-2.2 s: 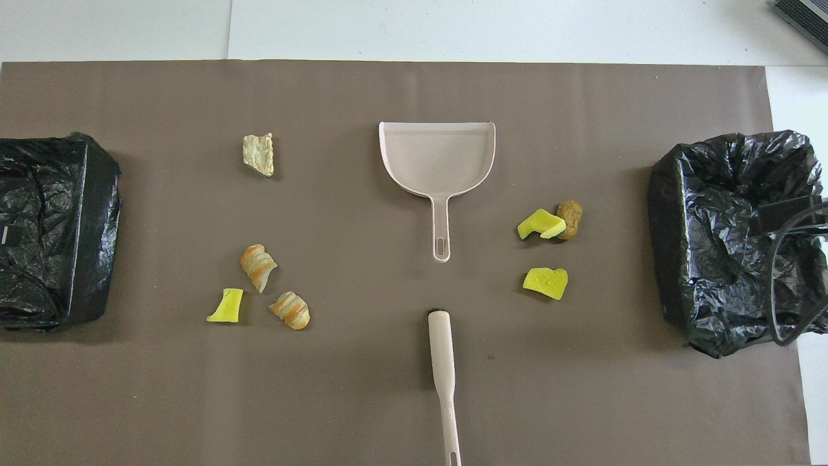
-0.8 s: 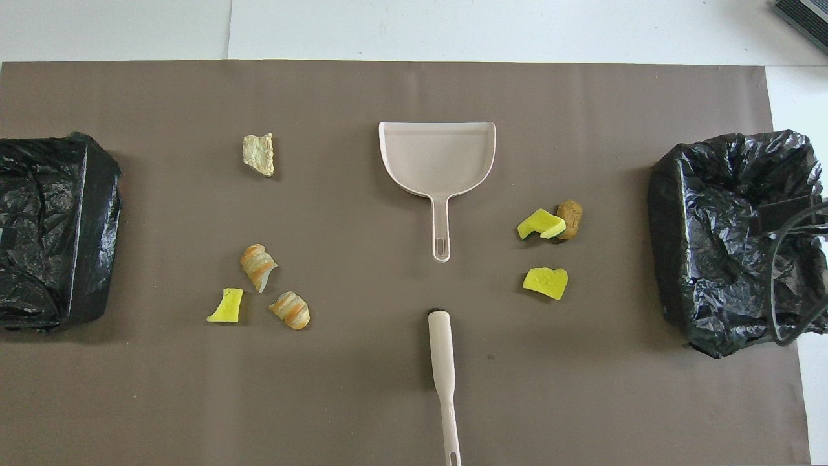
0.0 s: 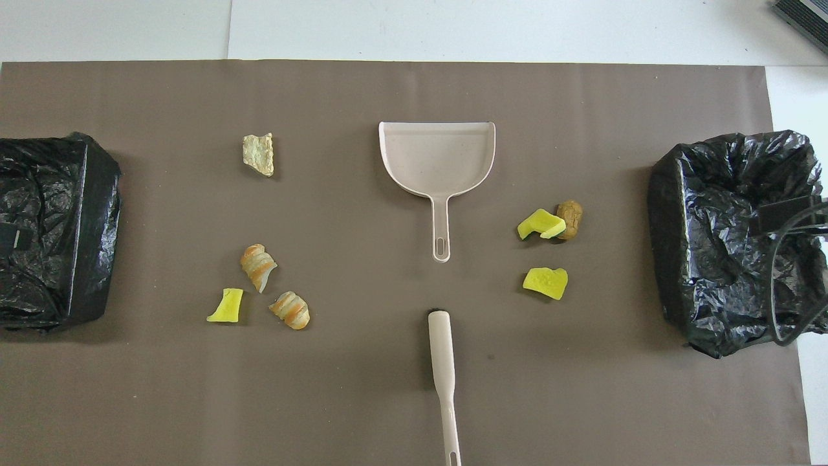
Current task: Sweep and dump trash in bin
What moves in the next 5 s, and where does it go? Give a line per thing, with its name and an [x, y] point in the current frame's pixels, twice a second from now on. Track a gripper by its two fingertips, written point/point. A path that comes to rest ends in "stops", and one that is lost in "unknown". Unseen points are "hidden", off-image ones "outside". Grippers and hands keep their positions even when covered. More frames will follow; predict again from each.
robot's left gripper: [27, 240]/outside [47, 247]/outside [52, 252]/outside [56, 254]/outside [66, 256]/outside [131, 269]/[51, 250] [254, 309]/[186, 290] [360, 349]/[298, 336] [440, 399]/[385, 392] [469, 429]/[418, 428] [464, 428]/[424, 429]

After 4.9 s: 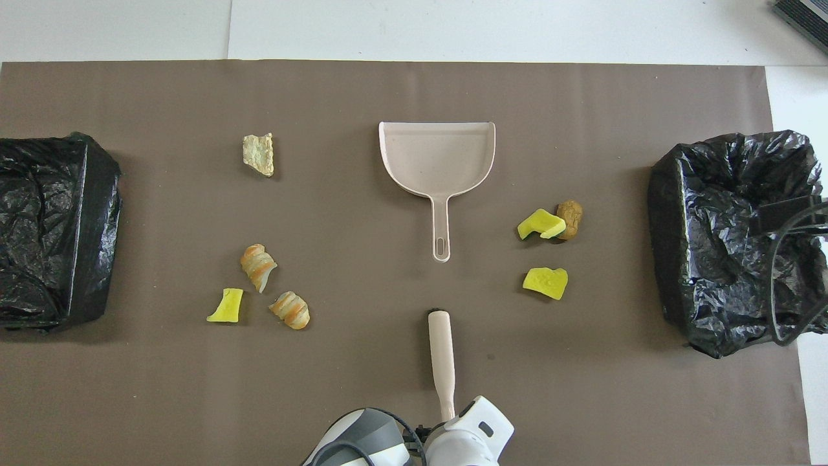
beige hand brush: [444, 386] [441, 386] [416, 371] [342, 328] [253, 299] [201, 303] [185, 342] [207, 344] [234, 332] [246, 317] [234, 319]
yellow sponge scrap: [226, 307] [226, 307] [226, 307] [226, 307] hidden [226, 307] [227, 306] [237, 302] [261, 291] [277, 286] [276, 285]
robot's left gripper: [466, 428]/[422, 429] [450, 427]/[437, 427] [432, 414]/[418, 415] [358, 359]/[343, 361] [269, 329]/[254, 334] [224, 330]/[209, 337] [204, 372]/[189, 380] [225, 380]/[211, 387] [255, 358]/[241, 364] [267, 342]/[253, 348] [251, 347]/[236, 353]
robot's right gripper: outside/[756, 226] outside/[756, 226] outside/[756, 226] outside/[756, 226] outside/[756, 226] outside/[756, 226] outside/[756, 226] [824, 232]/[749, 234] [769, 234]/[699, 236] [604, 201]/[545, 198] [494, 222]/[442, 219]

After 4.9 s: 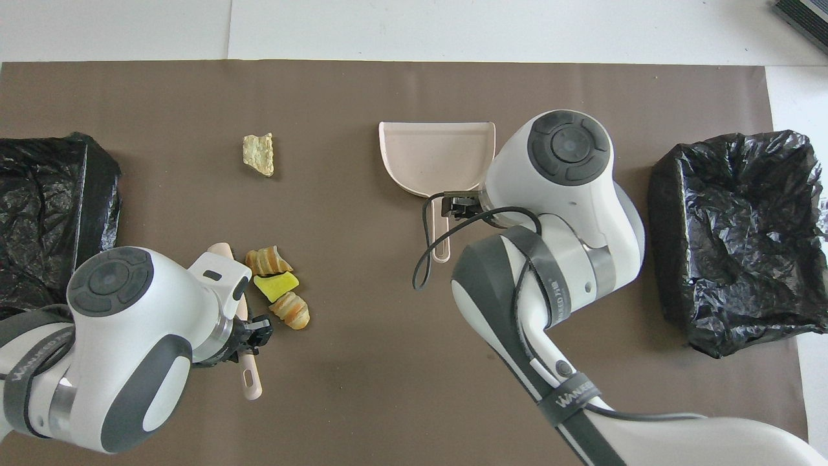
beige hand brush: [235, 318] [230, 323] [226, 326] [226, 326] [226, 326] [230, 325] [251, 316] [289, 308] [335, 318] [371, 332] [357, 346]
beige dustpan: [437, 168] [437, 168] [437, 168] [439, 162] [450, 171] [456, 218] [440, 259] [431, 280] [431, 290] stops
striped croissant piece: [268, 261] [268, 261] [268, 261] [268, 261] [268, 261] [268, 261] [275, 260] [306, 255] [354, 258] [376, 265] [376, 265]
striped croissant piece: [290, 309] [290, 309] [290, 309] [290, 309] [290, 309] [290, 309] [292, 311] hidden [330, 308] stops
yellow sponge scrap: [276, 285] [276, 285] [276, 285] [276, 285] [276, 285] [276, 285] [285, 284] [317, 280] [359, 285] [384, 296] [384, 309]
robot's left gripper: [253, 347]/[238, 353] [243, 347]/[229, 354] [241, 354]/[227, 360] [241, 354]/[226, 360] [241, 354]/[226, 360] [244, 356]/[229, 362] [263, 343]/[249, 347] [295, 331]/[282, 335] [342, 347]/[328, 348] [389, 373]/[374, 372] [365, 383]/[350, 383]
robot's right gripper: [512, 216]/[459, 213] [462, 235]/[415, 234] [467, 237]/[422, 237] [458, 231]/[442, 231] [510, 220]/[495, 230] [556, 247]/[548, 264] [529, 275]/[525, 292] [520, 281]/[518, 298] [517, 290]/[515, 308] [511, 296]/[508, 314] [512, 296]/[510, 314]

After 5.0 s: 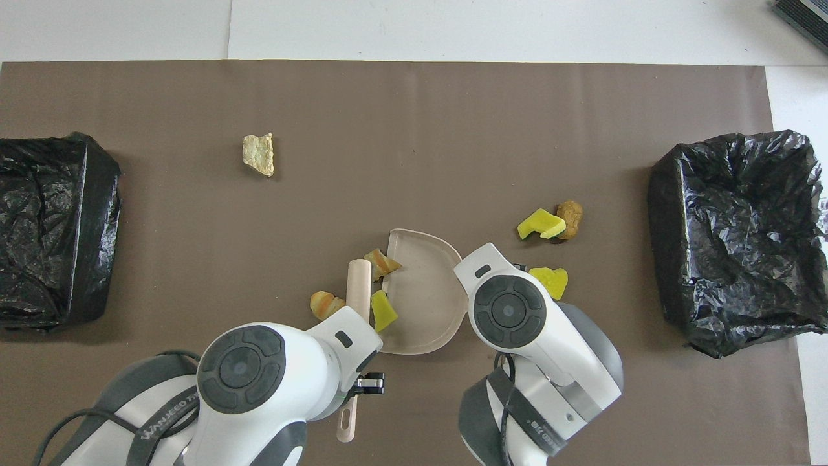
beige hand brush: [353, 348] [295, 338] [291, 329] [346, 323] [383, 318] [375, 298] [294, 228] [242, 175] [216, 159] [213, 159] [247, 189]
striped croissant piece: [376, 265] [375, 265] [375, 265] [385, 264] [403, 259] [417, 255] stops
striped croissant piece: [330, 308] [330, 308] [330, 308] [367, 305] [402, 302] [422, 302] stops
yellow sponge scrap: [383, 311] [386, 311] [386, 311] [401, 308] [423, 301] [444, 290] stops
pale bread chunk: [259, 154] [259, 154] [259, 154] [259, 154] [259, 154] [259, 154] [259, 154] [259, 154] [259, 154] [261, 157] [284, 184]
robot's left gripper: [361, 383]/[346, 383] [306, 369]/[292, 372] [307, 356]/[294, 361] [364, 354]/[351, 358] [407, 352]/[394, 354] [394, 337]/[380, 339] [296, 268]/[283, 268] [229, 204]/[215, 201] [190, 191]/[177, 186] [192, 190]/[180, 184] [232, 222]/[221, 216]

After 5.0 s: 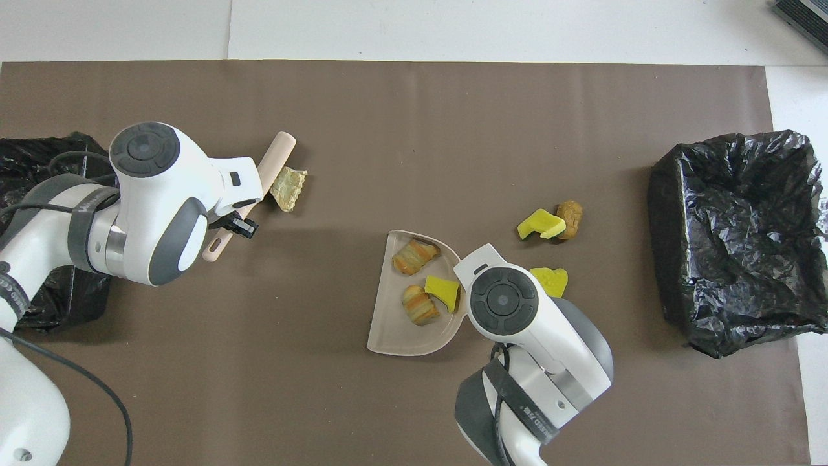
beige hand brush: [251, 193] [323, 261] [371, 305] [349, 309] [292, 301] [319, 316] [364, 352] [336, 361] [316, 356] [318, 355] [361, 386]
beige dustpan: [423, 296] [422, 296] [422, 296] [422, 296] [422, 296] [422, 296] [422, 296] [422, 296] [423, 294] [435, 274] [488, 223]
striped croissant piece: [414, 256] [414, 256] [429, 273] [426, 274] [426, 274] [426, 274] [426, 275] [423, 276] [424, 273] [435, 253] [487, 201]
striped croissant piece: [419, 306] [418, 306] [424, 312] [426, 313] [426, 313] [426, 314] [428, 317] [427, 321] [427, 319] [437, 300] [485, 252]
yellow sponge scrap: [442, 291] [441, 291] [444, 303] [444, 303] [444, 303] [444, 303] [444, 303] [444, 303] [444, 301] [456, 282] [508, 234]
pale bread chunk: [287, 188] [357, 251] [398, 287] [383, 292] [384, 293] [391, 296] [399, 306] [390, 315] [387, 312] [397, 292] [444, 239]
robot's left gripper: [236, 226]/[225, 220] [308, 291]/[297, 286] [364, 340]/[352, 335] [346, 347]/[332, 343] [288, 339]/[273, 337] [314, 348]/[301, 346] [370, 388]/[356, 385] [330, 397]/[315, 395] [314, 393]/[299, 392] [319, 387]/[304, 387] [369, 419]/[355, 420]
robot's right gripper: [512, 301]/[509, 318] [510, 302]/[508, 319] [510, 302]/[507, 319] [510, 302]/[507, 319] [510, 302]/[507, 319] [510, 302]/[507, 319] [510, 302]/[507, 319] [510, 302]/[507, 319] [510, 302]/[507, 319] [520, 285]/[517, 302] [581, 239]/[576, 257]

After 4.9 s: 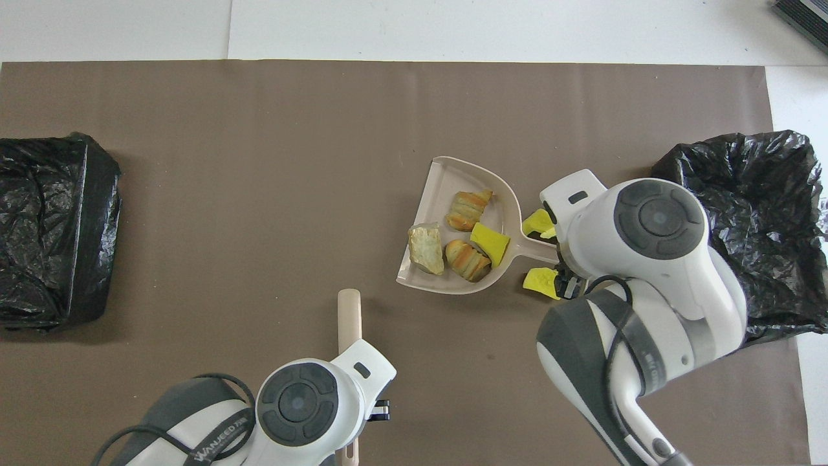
beige hand brush: [349, 381] [405, 405] stops
beige dustpan: [468, 232] [563, 189] [657, 206] [736, 224] [787, 230] [804, 232] [808, 234] [823, 234] [827, 233] [766, 183] [646, 140]
striped croissant piece: [468, 210] [559, 166] [648, 182] [727, 200] [780, 204] [784, 206] [756, 252] [751, 267] [754, 266] [754, 265] hidden
striped croissant piece: [467, 260] [552, 222] [643, 240] [726, 259] [785, 262] [807, 260] [737, 280] [712, 287] [712, 287] [712, 287] hidden
yellow sponge scrap: [489, 242] [580, 205] [670, 222] [751, 241] [807, 239] [821, 230] [772, 229] [748, 228] [756, 226] [758, 225] hidden
pale bread chunk: [426, 249] [515, 202] [610, 219] [691, 241] [745, 251] [766, 259] [722, 241] [707, 236] stops
robot's left gripper: [357, 410]/[342, 412] [412, 444]/[397, 445] [415, 445]/[401, 447] [417, 445]/[398, 447] [421, 409]/[370, 412] [349, 315]/[293, 312] [240, 250]/[169, 238] [126, 228]/[43, 215] [112, 217]/[29, 202] [95, 221]/[11, 208] [83, 223]/outside
robot's right gripper: [566, 248]/[561, 266] [659, 223]/[652, 241] [776, 246]/[772, 264] outside outside outside outside outside outside outside [755, 193]/[737, 210]

